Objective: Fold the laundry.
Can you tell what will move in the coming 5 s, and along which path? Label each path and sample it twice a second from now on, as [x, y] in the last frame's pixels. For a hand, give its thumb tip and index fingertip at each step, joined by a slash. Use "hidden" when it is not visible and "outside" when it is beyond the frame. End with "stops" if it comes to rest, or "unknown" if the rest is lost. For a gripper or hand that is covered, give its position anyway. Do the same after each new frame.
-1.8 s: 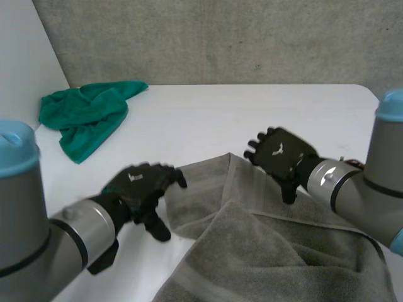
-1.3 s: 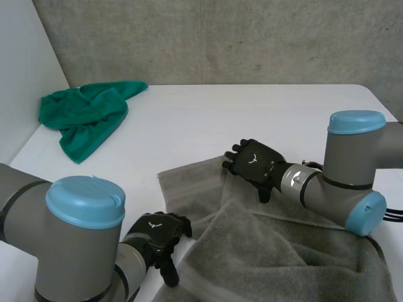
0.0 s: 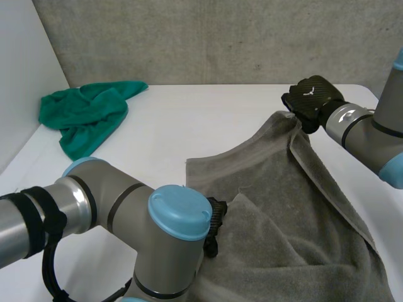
gray towel: [285, 230] [229, 179] [203, 156] [218, 176] [222, 189] [226, 202] [231, 203] [236, 201] [201, 128] [222, 179] [223, 179]
left robot hand: [212, 254]/[224, 211] [164, 148]/[170, 121] [147, 122]/[156, 98] [170, 194]/[188, 159] [163, 179]/[177, 149] [156, 163]/[165, 140] [146, 162]/[156, 140] [136, 164]/[147, 142] [131, 101]/[136, 80] [169, 187]/[180, 161] [153, 187]/[164, 163]
right robot hand: [307, 130]/[288, 108] [311, 130]/[293, 105] [285, 144]/[261, 111] [229, 177]/[193, 132] [233, 201]/[202, 160] [237, 226]/[212, 188] [233, 207]/[213, 181] [227, 178]/[213, 166] [288, 78]/[267, 53] [334, 201]/[288, 162] [290, 206]/[253, 175]

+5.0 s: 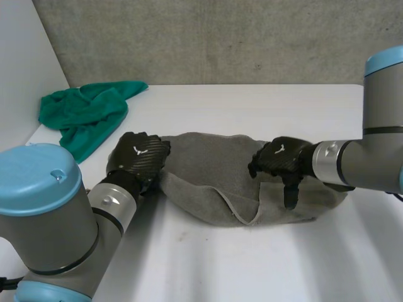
gray towel: [223, 179] [225, 179] [229, 178] [230, 178] [230, 178] [230, 168] [230, 151] [219, 141] [200, 135] [198, 130] [188, 136]
left robot hand: [153, 187]/[164, 163] [142, 191]/[152, 169] [150, 204]/[158, 169] [158, 211]/[163, 177] [165, 216]/[167, 188] [160, 186]/[162, 162] [145, 133]/[150, 111] [135, 136]/[143, 115] [128, 178]/[139, 155] [131, 163]/[146, 136] [122, 123]/[139, 87]
right robot hand: [290, 206]/[253, 175] [275, 206]/[251, 190] [313, 187]/[299, 166] [320, 186]/[308, 164] [318, 189]/[306, 167] [317, 166]/[305, 145] [317, 126]/[304, 106] [320, 140]/[301, 113] [325, 189]/[298, 152] [293, 195]/[275, 147] [256, 173]/[252, 135]

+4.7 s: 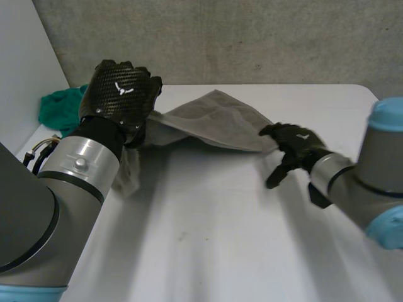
gray towel: [201, 129] [179, 141] [189, 148] [203, 130] [208, 79] [212, 58] [215, 157] [215, 161] [218, 163] [225, 169] [232, 174]
left robot hand: [136, 142]/[152, 112] [112, 110]/[130, 70] [93, 113]/[108, 78] [83, 106]/[93, 79] [85, 63]/[91, 40] [91, 55]/[96, 35] [114, 185]/[126, 165] [107, 208]/[112, 181] [106, 210]/[108, 179] [115, 186]/[119, 161] [124, 162]/[129, 143]
right robot hand: [269, 185]/[261, 133] [247, 164]/[245, 136] [313, 135]/[304, 115] [368, 97]/[353, 80] [352, 51]/[342, 35] [340, 44]/[331, 28] [342, 195]/[317, 168] [342, 201]/[319, 172] [340, 195]/[319, 167] [337, 178]/[318, 154] [333, 162]/[317, 142]

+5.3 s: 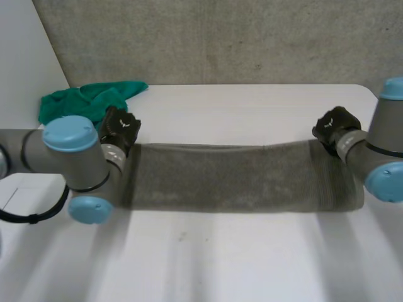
gray towel: [236, 177] [230, 172] [230, 172] [231, 171] [238, 176] [244, 181] [253, 184] [242, 186] [225, 188] stops
left robot hand: [129, 147]/[136, 131] [135, 123]/[147, 93] [136, 183]/[142, 126] [135, 185]/[142, 129] [144, 178]/[152, 121] [153, 171]/[163, 114] [176, 184]/[192, 129] [187, 186]/[203, 128] [193, 184]/[208, 123] [191, 210]/[208, 153] [195, 181]/[224, 115]
right robot hand: [331, 152]/[316, 134] [324, 126]/[313, 101] [344, 209]/[326, 169] [348, 189]/[340, 172] [310, 191]/[293, 159] [272, 192]/[246, 147] [317, 200]/[300, 169] [294, 199]/[278, 161] [249, 197]/[231, 143] [254, 209]/[235, 159] [285, 215]/[275, 164]

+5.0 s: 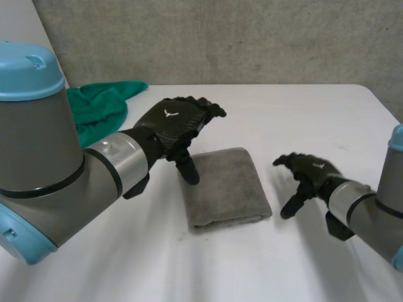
gray towel: [225, 188] [218, 187] [280, 158] [342, 129] [375, 129] [378, 131] stops
left robot hand: [195, 181]/[224, 115] [195, 184]/[225, 117] [195, 185]/[224, 118] [195, 185]/[223, 120] [194, 187]/[221, 123] [160, 157]/[180, 94] [103, 124]/[112, 75] [81, 147]/[90, 121] [81, 156]/[90, 129] [80, 164]/[89, 134] [75, 158]/[85, 129]
right robot hand: [285, 215]/[275, 164] [249, 223]/[243, 174] [306, 180]/[306, 144] [363, 138]/[368, 113] [398, 137]/[402, 120] outside [356, 123]/[344, 70] [276, 193]/[249, 143] [277, 199]/[249, 149] [277, 203]/[250, 153] [277, 203]/[250, 153]

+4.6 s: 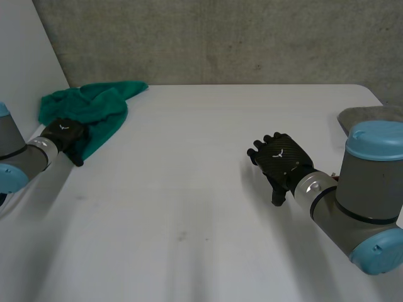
green towel: [89, 115] [89, 115] [97, 112] [148, 149] [216, 208] [217, 209] [217, 201] [217, 181] [217, 165] stops
left robot hand: [80, 164]/[88, 134] [74, 156]/[84, 128] [104, 149]/[116, 123] [181, 178]/[204, 136] [218, 209]/[250, 144] [139, 185]/[161, 128] [131, 194]/[150, 140] [119, 203]/[139, 152] [110, 210]/[131, 162] [112, 211]/[132, 166] [113, 212]/[134, 171]
right robot hand: [277, 203]/[250, 153] [277, 203]/[250, 153] [287, 193]/[262, 142] [306, 178]/[285, 126] [319, 196]/[293, 142] [307, 235]/[277, 190] [309, 208]/[292, 176] [322, 175]/[303, 135] [332, 154]/[311, 107] [328, 180]/[306, 132] [325, 207]/[302, 158]

